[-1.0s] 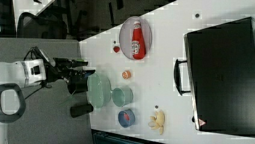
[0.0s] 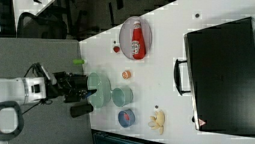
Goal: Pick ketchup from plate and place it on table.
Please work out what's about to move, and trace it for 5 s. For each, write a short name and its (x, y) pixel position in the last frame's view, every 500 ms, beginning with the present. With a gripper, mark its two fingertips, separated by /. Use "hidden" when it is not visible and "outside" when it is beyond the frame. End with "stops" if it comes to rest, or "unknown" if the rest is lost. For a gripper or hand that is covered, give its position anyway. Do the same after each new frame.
red ketchup bottle: (138, 43) (138, 43) (138, 43) (138, 43) (138, 42) (139, 41) (139, 40) (137, 39) (128, 44) (115, 52) (110, 60)
robot gripper: (97, 90)/(88, 78) (114, 78)/(104, 67) (124, 67)/(115, 60) (132, 58)/(125, 53) (139, 50)/(134, 48) (145, 47)/(139, 46) (148, 45)/(142, 44) (145, 43)/(140, 43) (137, 49)/(131, 48) (125, 58)/(119, 58) (120, 67)/(114, 67)

